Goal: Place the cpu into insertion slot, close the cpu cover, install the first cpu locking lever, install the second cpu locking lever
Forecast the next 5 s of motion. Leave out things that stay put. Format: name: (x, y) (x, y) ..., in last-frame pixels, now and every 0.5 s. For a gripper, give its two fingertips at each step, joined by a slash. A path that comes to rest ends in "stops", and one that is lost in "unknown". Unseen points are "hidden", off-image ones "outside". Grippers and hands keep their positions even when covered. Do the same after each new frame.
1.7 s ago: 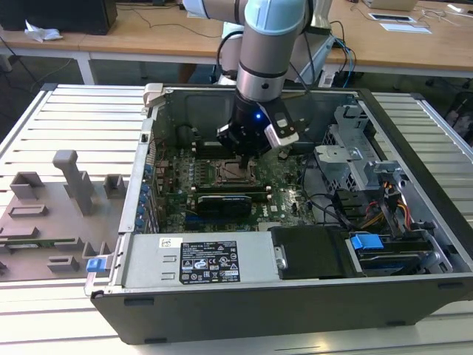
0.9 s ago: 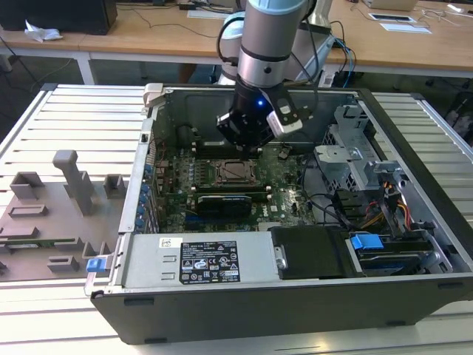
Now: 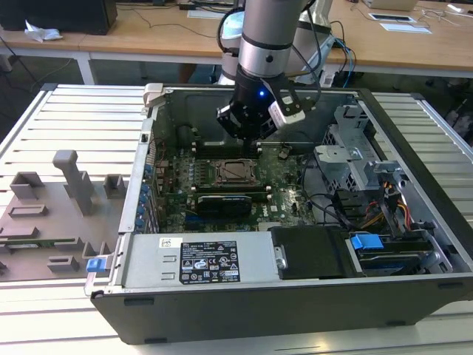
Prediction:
gripper: (245, 153)/(245, 153) (245, 149)/(245, 149) (246, 146)/(246, 146) (246, 144)/(246, 144) (246, 144)/(246, 144) (246, 144)/(246, 144) (246, 145)/(245, 145) (246, 154)/(245, 154) (246, 159)/(246, 159) (246, 163)/(245, 163) (245, 172)/(245, 172)

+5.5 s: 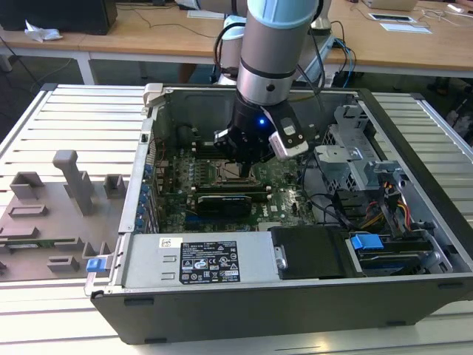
metal CPU locking lever: (234, 174) (234, 176) (233, 177) (233, 179) (232, 181) stops
gripper: (244, 175)/(244, 175) (242, 174)/(241, 174) (236, 175)/(236, 175) (231, 178)/(230, 178) (224, 183)/(224, 183) (221, 186)/(221, 186) (218, 187)/(218, 187) stops

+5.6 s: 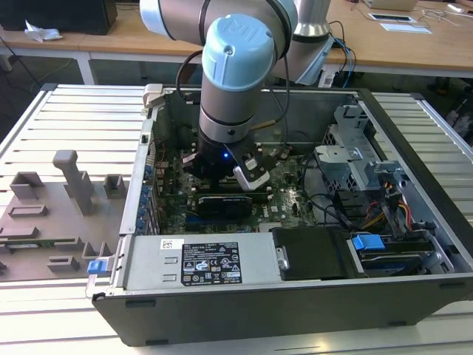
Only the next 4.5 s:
gripper: (215, 185)/(215, 185) (215, 183)/(215, 183) (215, 182)/(214, 182) (215, 176)/(215, 176) (221, 175)/(221, 175) (228, 173)/(228, 173) (233, 178)/(232, 178) (234, 181)/(233, 181) (235, 170)/(234, 170) (235, 163)/(235, 163)

